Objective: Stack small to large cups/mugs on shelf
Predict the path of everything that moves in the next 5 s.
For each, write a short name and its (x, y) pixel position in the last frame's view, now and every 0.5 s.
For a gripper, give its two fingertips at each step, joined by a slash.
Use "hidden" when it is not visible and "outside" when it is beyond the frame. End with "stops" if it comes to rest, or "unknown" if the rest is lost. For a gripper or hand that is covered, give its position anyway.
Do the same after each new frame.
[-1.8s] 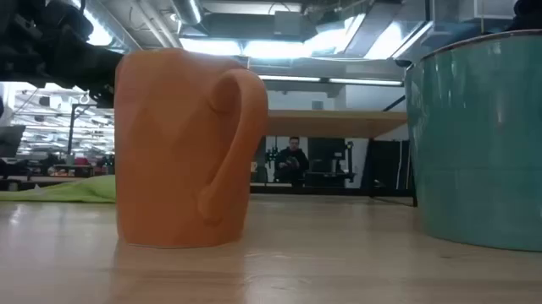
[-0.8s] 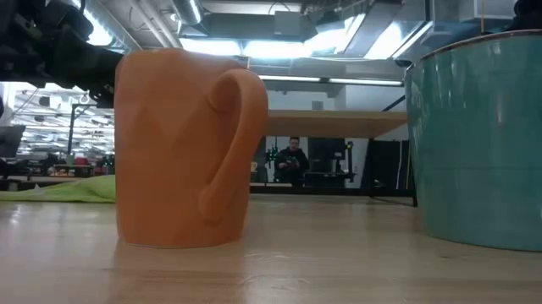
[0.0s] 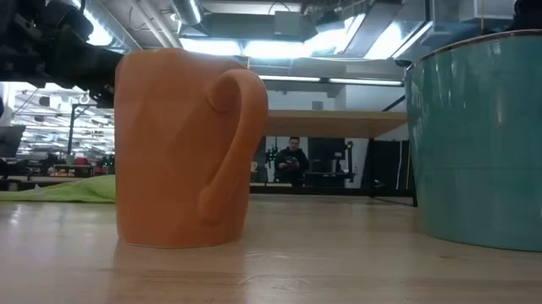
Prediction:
teal mug with white handle: (511, 141) (511, 141) (511, 141) (511, 141) (511, 141) (511, 141) (481, 144) (420, 99) (366, 52) (353, 79) (344, 82)
robot's right gripper: (495, 28)/(467, 42) (416, 68)/(415, 84) (420, 16)/(415, 34) (435, 37)/(439, 47) (427, 52)/(438, 73) (431, 127)/(446, 137) (438, 140)/(440, 141) (387, 83)/(388, 85) (349, 49)/(350, 50) (350, 80)/(351, 81) (332, 79)/(334, 81)

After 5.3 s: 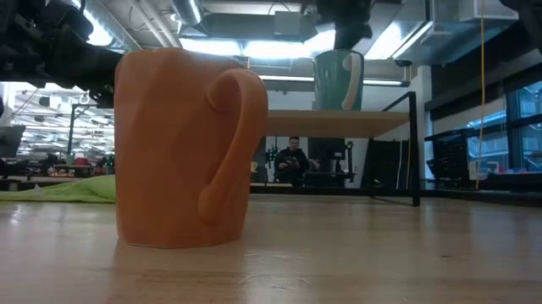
orange faceted mug: (186, 148) (186, 148) (186, 148) (186, 148) (186, 148) (186, 148) (191, 148) (203, 149) stops
robot's left gripper: (132, 67)/(128, 64) (132, 67)/(128, 64) (132, 67)/(128, 64) (135, 70)/(133, 67) (134, 54)/(131, 50) (133, 60)/(130, 54) (131, 68)/(128, 62) stops
robot's right gripper: (330, 54)/(334, 57) outside outside outside outside/(281, 10) (229, 52)/(243, 69) (218, 65)/(233, 84) (199, 105)/(215, 118) (192, 81)/(205, 96) (195, 59)/(189, 71) (192, 91)/(190, 99)

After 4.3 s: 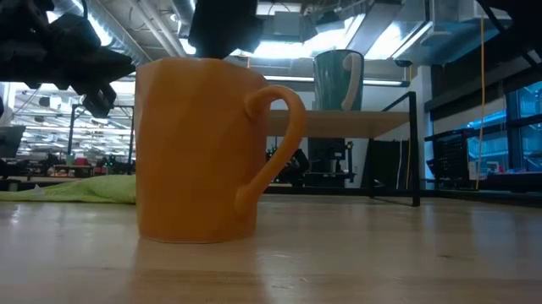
orange faceted mug: (206, 149) (206, 149) (206, 149) (204, 150) (202, 150) (203, 151) (199, 155) (215, 156) (221, 156) stops
robot's right gripper: (191, 57)/(194, 74) (191, 91)/(189, 98) (187, 72)/(183, 84) (187, 99)/(184, 108) (190, 115)/(189, 122) (195, 122)/(196, 125) (209, 131)/(212, 133) (234, 135)/(240, 136) (246, 132)/(254, 133) (231, 92)/(252, 96) (267, 73)/(287, 81)

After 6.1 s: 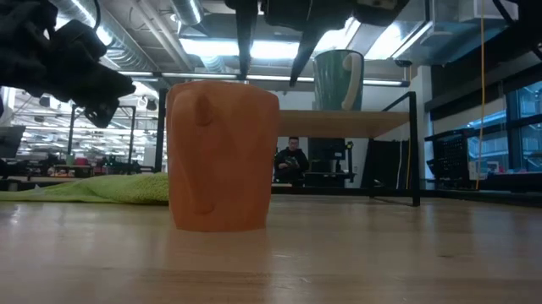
orange faceted mug: (222, 155) (222, 155) (222, 155) (212, 145) (218, 112) (270, 51) (274, 47) (277, 57) (276, 65) (276, 74) (276, 79)
robot's right gripper: (237, 83)/(278, 92) (251, 108)/(292, 114) (244, 132)/(284, 139) (252, 134)/(257, 135) (240, 96)/(244, 97) (295, 48)/(299, 49) (293, 37)/(296, 38) (287, 49)/(290, 50) (291, 59)/(293, 60) (292, 68)/(295, 69) (293, 73)/(296, 74)

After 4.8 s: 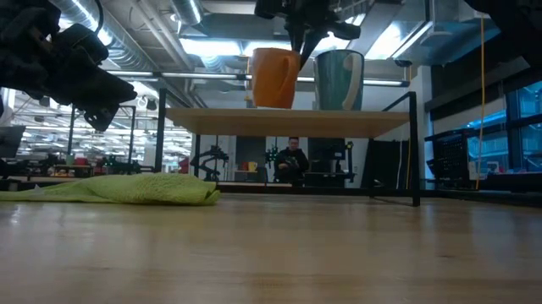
robot's left gripper: (134, 96)/(131, 92) (134, 96)/(131, 92) (134, 96)/(131, 92) (133, 95)/(130, 91) (133, 95)/(130, 91) (133, 95)/(130, 91) (133, 95)/(130, 91) outside (216, 21)/(214, 17) (240, 68)/(240, 65) (250, 79)/(250, 76)
robot's right gripper: (290, 69)/(293, 70) (293, 73)/(297, 74) (291, 73)/(294, 74) (289, 72)/(296, 74) (289, 72)/(297, 73) (275, 57)/(282, 59) (218, 11)/(225, 18) outside outside outside outside

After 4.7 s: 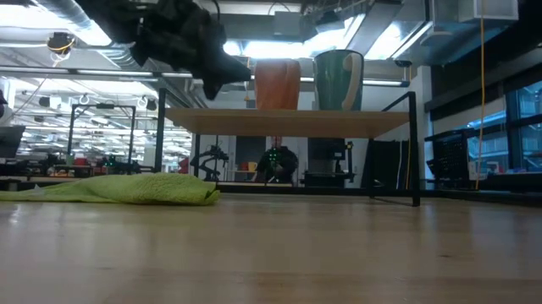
robot's left gripper: (247, 77)/(247, 74) (248, 80)/(248, 78) (250, 82)/(250, 79) (255, 90)/(255, 88) (251, 93)/(251, 91) (216, 66)/(216, 65) (213, 58)/(213, 58) (206, 62)/(206, 62) stops
robot's right gripper: outside outside outside outside (203, 6)/(217, 19) (257, 29)/(270, 37) (294, 31)/(295, 31) (294, 47)/(294, 47) (294, 52)/(294, 52) (294, 58)/(294, 58) (291, 63)/(291, 63)

